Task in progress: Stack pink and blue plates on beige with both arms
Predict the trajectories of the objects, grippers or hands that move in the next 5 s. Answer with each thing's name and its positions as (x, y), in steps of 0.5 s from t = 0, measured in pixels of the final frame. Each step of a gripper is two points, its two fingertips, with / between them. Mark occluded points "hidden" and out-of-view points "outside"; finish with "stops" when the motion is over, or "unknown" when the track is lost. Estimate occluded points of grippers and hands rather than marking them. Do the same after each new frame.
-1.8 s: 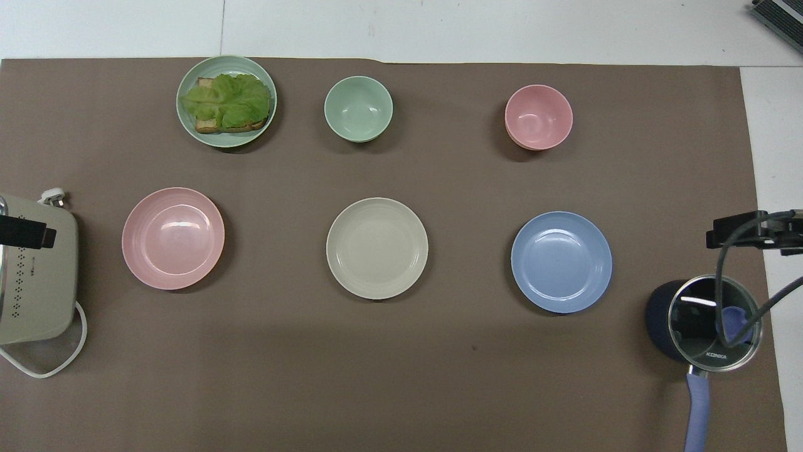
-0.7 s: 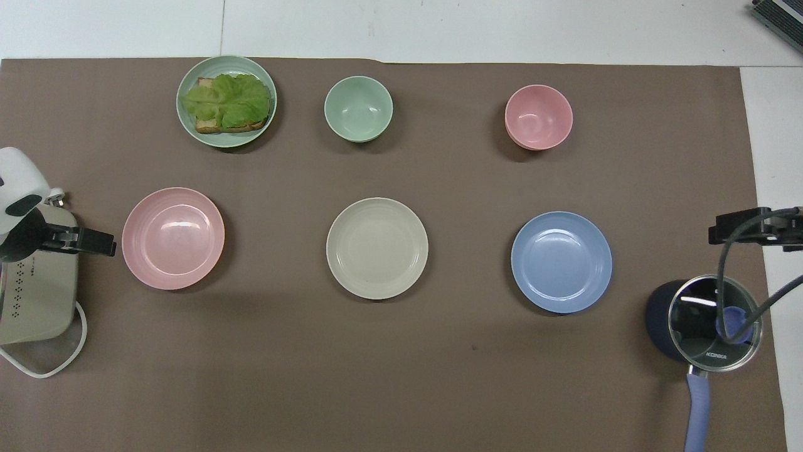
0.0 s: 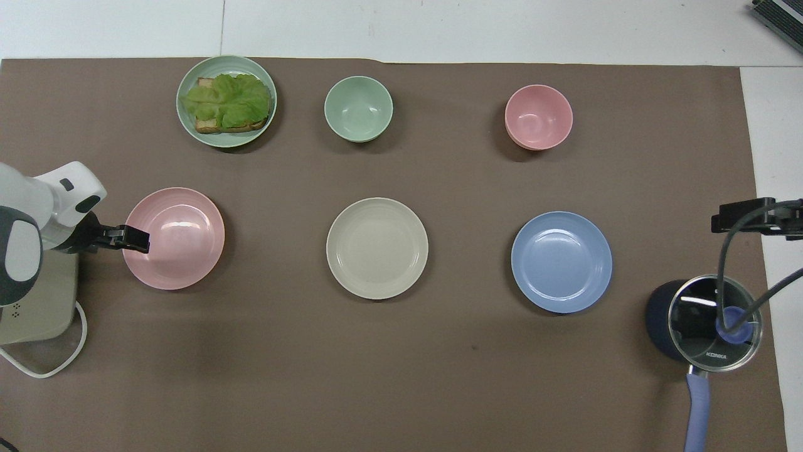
pink plate: (173, 237) (173, 237) (173, 237) (173, 237) (178, 241) (187, 240) (232, 230) (312, 232) (366, 232) (378, 239) (376, 243)
robot's left gripper: (140, 245)/(91, 245) (152, 245)/(105, 250) (143, 247)/(96, 255) (137, 254)/(110, 259) (126, 258)/(123, 259) (122, 247)/(120, 248) (171, 237)/(169, 238) (260, 239)/(258, 239) (315, 240)/(313, 240) (326, 245)/(324, 246) (334, 242)/(314, 246)
robot's right gripper: (787, 231)/(718, 224) (791, 238)/(722, 231) outside/(736, 232) outside/(734, 229) outside/(734, 229) outside/(735, 229) (801, 236)/(731, 229) (801, 236)/(730, 229) (802, 236)/(732, 229) stops

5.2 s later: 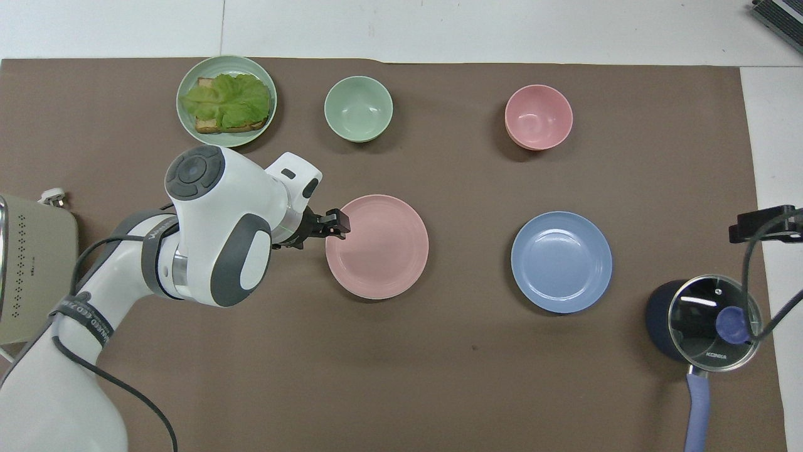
blue plate: (561, 261) (561, 261) (561, 261) (561, 261) (561, 261) (565, 262) (573, 257) (556, 244) (464, 239) (392, 241) (383, 243)
robot's left gripper: (339, 232)/(302, 241) (256, 182)/(206, 192) (167, 171)/(109, 175) (119, 189)/(48, 191) (95, 203)/(19, 204) stops
robot's right gripper: outside/(736, 235) (787, 236)/(720, 232) (709, 227)/(655, 227) (643, 247)/(599, 253) (630, 265)/(592, 271) (611, 267)/(604, 268) (625, 249)/(623, 250) (616, 233)/(613, 233) (518, 234)/(516, 234) (441, 243)/(439, 243) (434, 245)/(432, 245)

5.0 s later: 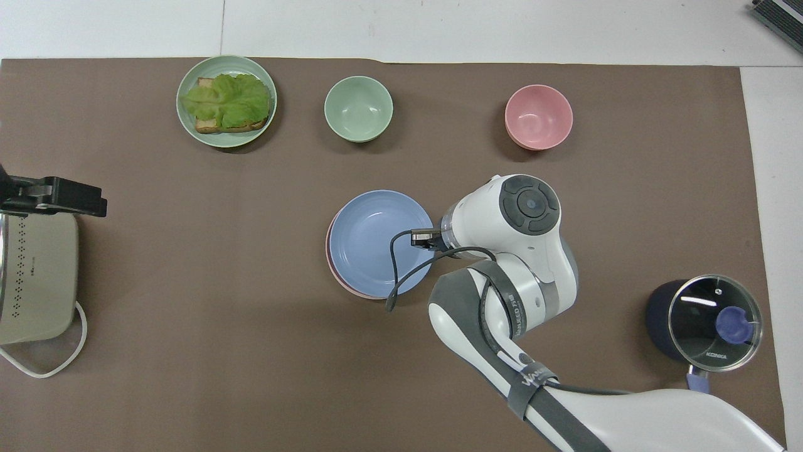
robot's right gripper: (434, 245)/(432, 245) (429, 248)/(427, 248) (434, 246)/(421, 246) (479, 217)/(434, 213) (565, 200)/(512, 194) (622, 190)/(559, 181) (720, 197)/(651, 177) outside/(770, 203) outside/(744, 225) outside/(732, 238) outside/(738, 237)

